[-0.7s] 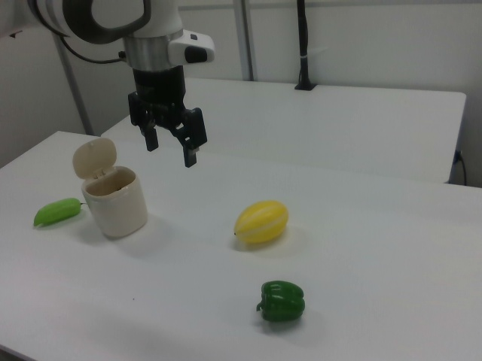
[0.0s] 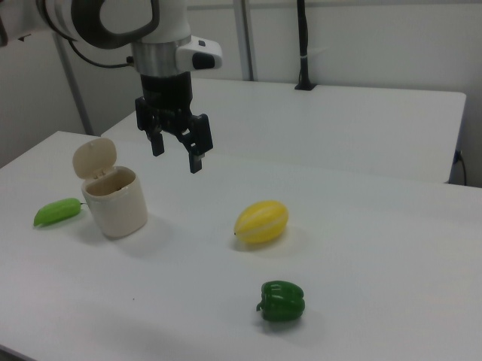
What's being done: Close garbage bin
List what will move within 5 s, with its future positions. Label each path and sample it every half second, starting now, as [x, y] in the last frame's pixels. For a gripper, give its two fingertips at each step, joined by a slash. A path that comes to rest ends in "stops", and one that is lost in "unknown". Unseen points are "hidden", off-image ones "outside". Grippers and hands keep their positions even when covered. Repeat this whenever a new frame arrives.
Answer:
small beige lidded garbage bin: [111, 192] [111, 192] [111, 192] [111, 192] [111, 192] [111, 192] [111, 192] [111, 193] [114, 199] [115, 203] [114, 204]
gripper: [196, 170]/[162, 155] [196, 170]/[162, 155] [192, 171]/[160, 158] [187, 160]/[186, 160] [173, 131]/[173, 131] [123, 115]/[122, 115] [95, 119]/[95, 119] [94, 145]/[94, 145] [108, 173]/[108, 173] [121, 188]/[120, 188] [122, 188]/[122, 188]

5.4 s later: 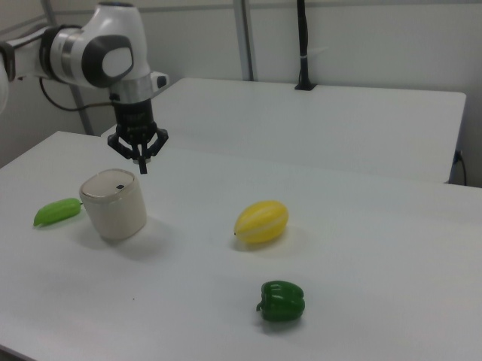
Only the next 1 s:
gripper: [145, 173]/[144, 173] [179, 182]/[178, 181] [200, 173]/[176, 162]

